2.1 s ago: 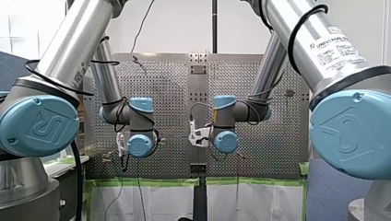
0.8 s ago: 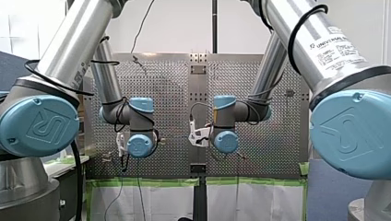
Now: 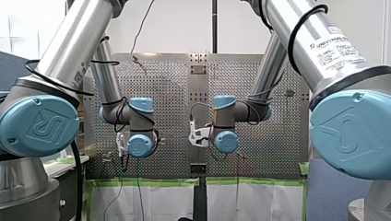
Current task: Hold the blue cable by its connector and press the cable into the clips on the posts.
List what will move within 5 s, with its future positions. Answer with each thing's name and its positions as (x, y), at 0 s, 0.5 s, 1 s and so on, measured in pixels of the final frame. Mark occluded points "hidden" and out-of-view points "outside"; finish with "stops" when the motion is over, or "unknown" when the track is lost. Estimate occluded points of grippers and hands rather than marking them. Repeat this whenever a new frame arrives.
blue cable: (138, 160) (138, 160) (138, 160) (139, 160) (139, 160) (137, 160) (133, 161) (134, 156) (140, 143) (140, 131) (138, 122)
robot's left gripper: (154, 135) (154, 135) (154, 135) (155, 134) (155, 133) (155, 133) (154, 135) (151, 130) (153, 111) (150, 96) (147, 77)
robot's right gripper: (208, 131) (208, 131) (208, 131) (208, 131) (208, 131) (206, 143) (207, 159) (203, 146) (199, 120) (196, 93) (192, 77)

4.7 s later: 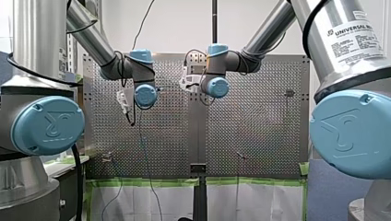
blue cable: (140, 126) (136, 118) (132, 110) (126, 106) (121, 102) (118, 102) (117, 102) (116, 103) stops
robot's left gripper: (149, 89) (144, 67) (139, 63) (134, 64) (129, 59) (124, 59) (123, 60) stops
robot's right gripper: (194, 82) (190, 78) (185, 70) (181, 61) (175, 62) (174, 57) (174, 58) (175, 59) (178, 61) (173, 58) (173, 60)

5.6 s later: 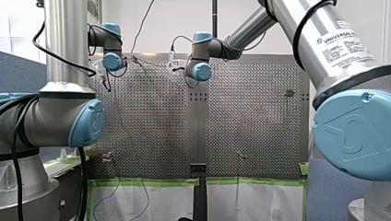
blue cable: (117, 107) (120, 108) (120, 109) (123, 108) (127, 108) (126, 107) (127, 107) (129, 107) stops
robot's left gripper: (122, 61) (122, 64) (124, 63) (123, 63) (125, 63) (123, 66) (125, 61) (127, 63) (130, 57) (134, 61) (133, 56)
robot's right gripper: (179, 67) (187, 67) (194, 61) (199, 62) (199, 63) (199, 63) stops

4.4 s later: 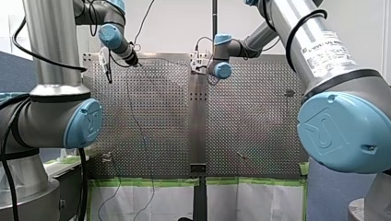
robot's left gripper: (134, 60) (133, 57) (133, 56) (133, 55) (131, 57) (131, 58) (138, 59) (140, 58) (143, 60) stops

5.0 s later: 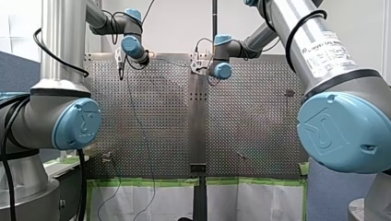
blue cable: (133, 107) (132, 107) (131, 107) (129, 109) (125, 110) (121, 109) (116, 102) (114, 92) (122, 82) (131, 79) (141, 79)
robot's left gripper: (146, 60) (145, 60) (145, 60) (155, 75) (160, 90) (166, 107) (174, 117) (180, 128) (184, 143) (189, 154) (201, 156)
robot's right gripper: (202, 67) (201, 67) (201, 69) (206, 80) (208, 91) (212, 99) (216, 115) (222, 135) (230, 149) (241, 158) (251, 157)

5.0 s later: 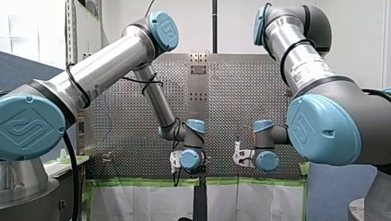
blue cable: (141, 79) (146, 81) (151, 83) (155, 87) (157, 89) (158, 90) stops
robot's left gripper: (201, 156) (215, 158) (218, 167) (223, 166) (228, 164) (232, 158) (231, 162) (231, 162) (230, 161) (230, 153) (228, 154)
robot's right gripper: (251, 157) (262, 161) (267, 154) (278, 156) (279, 159) (282, 155) (282, 155) (281, 154) (281, 152) (280, 148) (278, 143)

